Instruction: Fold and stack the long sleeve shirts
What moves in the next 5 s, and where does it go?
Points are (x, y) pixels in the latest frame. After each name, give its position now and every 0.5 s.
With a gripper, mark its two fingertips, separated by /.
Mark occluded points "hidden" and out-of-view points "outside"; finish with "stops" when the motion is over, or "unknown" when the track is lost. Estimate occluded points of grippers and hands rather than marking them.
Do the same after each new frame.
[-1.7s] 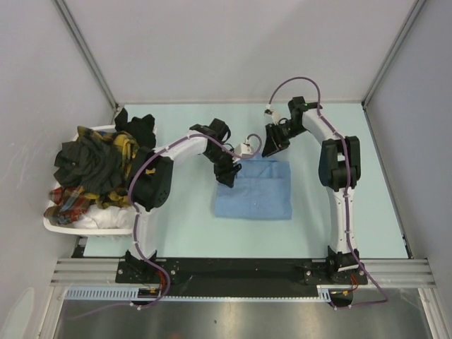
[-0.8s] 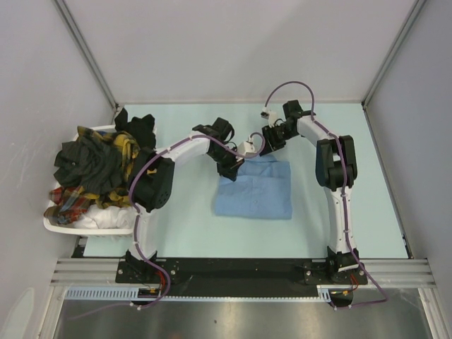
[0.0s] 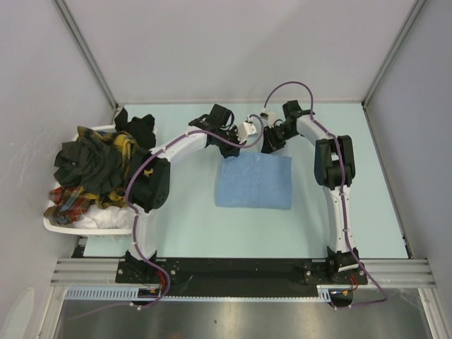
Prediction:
robot's left gripper: (238, 155)/(238, 155) (238, 154)/(238, 154) (230, 141)/(237, 149) (239, 181)/(247, 186) (231, 190)/(239, 188) (246, 171)/(254, 173) (232, 173)/(241, 170) (249, 158)/(257, 158) (227, 156)/(238, 158) (208, 128)/(222, 140) (212, 142)/(223, 154)
robot's right gripper: (261, 156)/(263, 155) (264, 146)/(266, 145) (286, 144)/(292, 143) (261, 189)/(266, 194) (272, 183)/(277, 190) (256, 167)/(261, 172) (266, 160)/(271, 166) (264, 160)/(269, 165) (267, 152)/(273, 154) (249, 145)/(256, 139) (262, 157)/(267, 149)

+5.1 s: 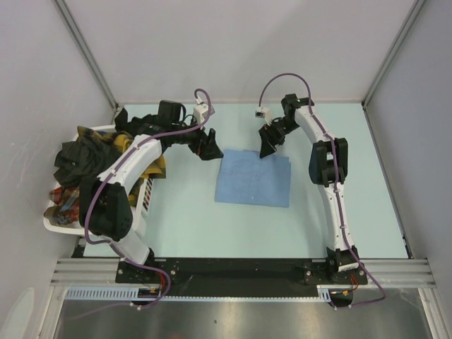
folded blue collared shirt: (253, 178) (253, 178) (251, 181) (262, 164) (283, 129) (268, 164) (262, 168) (262, 168) (249, 187) stops
robot's left gripper: (212, 143)/(223, 155) (213, 146)/(224, 157) (213, 146)/(224, 157) (211, 147)/(222, 158) (199, 145)/(212, 154) (190, 155)/(205, 162) (201, 169)/(216, 173) (212, 180)/(226, 182) (210, 173)/(221, 174) (214, 188)/(224, 191) (216, 192)/(216, 192)
robot's right gripper: (261, 157)/(266, 150) (259, 158)/(263, 153) (260, 162)/(260, 162) (271, 137)/(271, 137) (278, 119)/(278, 119) (248, 180)/(249, 177) (266, 142)/(275, 136) (288, 160)/(292, 161) (270, 210)/(272, 211) (283, 155)/(289, 155) (278, 180)/(280, 181)

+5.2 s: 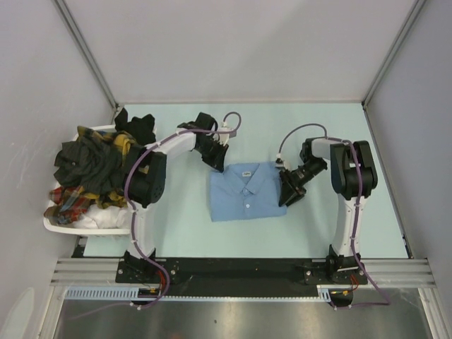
robot's left gripper: (222, 170)/(223, 171) (211, 155)/(219, 159) (208, 164)/(217, 168) (211, 170)/(218, 174) (215, 172)/(219, 174) (211, 170)/(215, 171) (249, 145)/(254, 155) (275, 167)/(278, 177) (275, 168)/(278, 179) (275, 170)/(278, 180) (277, 171)/(279, 175)
robot's right gripper: (279, 205)/(283, 207) (285, 184)/(291, 187) (280, 175)/(286, 174) (281, 179)/(287, 177) (282, 181)/(282, 181) (278, 166)/(278, 166) (293, 175)/(297, 179) (285, 187)/(287, 190) (281, 188)/(282, 191) (285, 192)/(286, 195) (282, 197)/(282, 197)

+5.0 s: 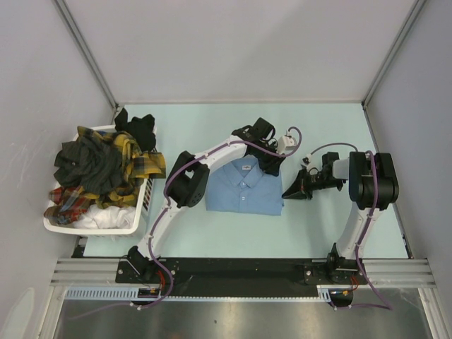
folded blue collared shirt: (244, 186) (243, 185) (242, 183) (243, 182) (243, 183) (244, 183) (244, 183) (244, 183) (253, 171) (285, 141) (321, 127)
robot's left gripper: (277, 171)/(279, 175) (278, 174)/(278, 174) (278, 170)/(278, 170) (277, 165)/(280, 171) (232, 145)/(237, 149) (223, 171)/(227, 169) (219, 166)/(225, 169) (210, 149)/(219, 160) (204, 153)/(215, 164) (201, 159)/(214, 171) (201, 161)/(214, 172)
robot's right gripper: (282, 197)/(282, 197) (278, 199)/(278, 199) (277, 199)/(277, 199) (278, 200)/(279, 201) (282, 174)/(286, 178) (264, 183)/(266, 186) (268, 174)/(273, 177) (276, 190)/(285, 197) (273, 184)/(273, 184) (316, 138)/(316, 138) (347, 137)/(347, 137)

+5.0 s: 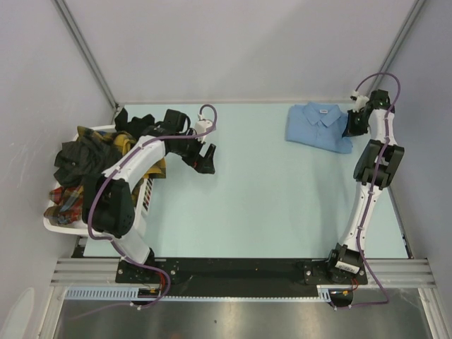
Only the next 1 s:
folded blue collared shirt: (319, 127) (343, 125) (347, 125)
robot's right gripper: (345, 137)/(345, 137) (368, 131)/(368, 131) (362, 115)/(383, 114)

